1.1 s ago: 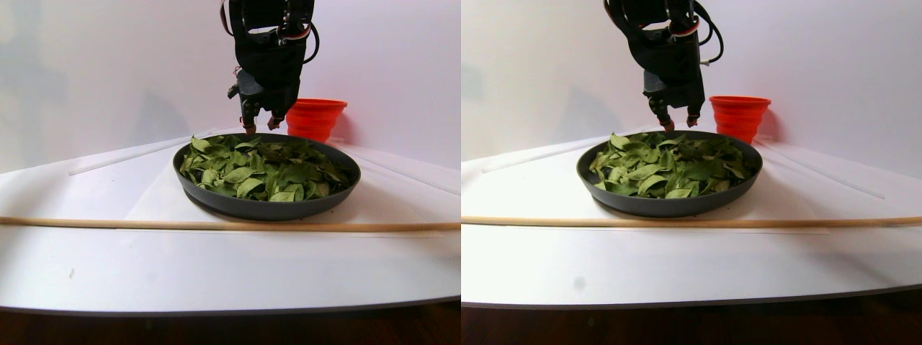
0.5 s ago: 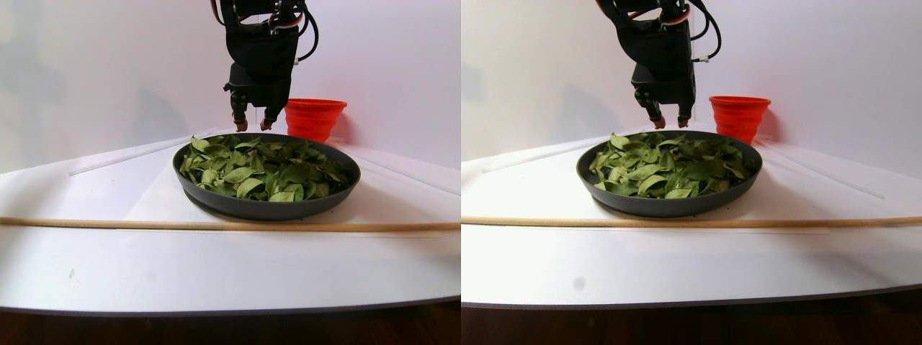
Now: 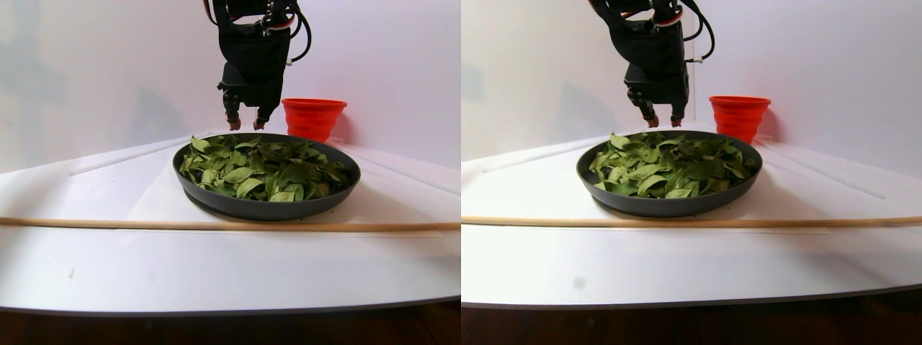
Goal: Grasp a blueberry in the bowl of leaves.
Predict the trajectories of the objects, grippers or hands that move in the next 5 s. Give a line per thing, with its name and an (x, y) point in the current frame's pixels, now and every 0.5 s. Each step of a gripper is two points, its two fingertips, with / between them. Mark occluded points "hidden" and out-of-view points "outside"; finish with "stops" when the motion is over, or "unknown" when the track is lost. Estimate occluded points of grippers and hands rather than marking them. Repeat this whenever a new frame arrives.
black robot gripper: (233, 129)/(258, 129) (230, 134)/(254, 133) (226, 139)/(250, 138) (223, 143)/(246, 142) (223, 147)/(245, 145) (222, 151)/(244, 149) (222, 154)/(244, 152) (225, 153)/(245, 152) (228, 153)/(247, 151) (231, 149)/(249, 148) (235, 139)/(252, 138)

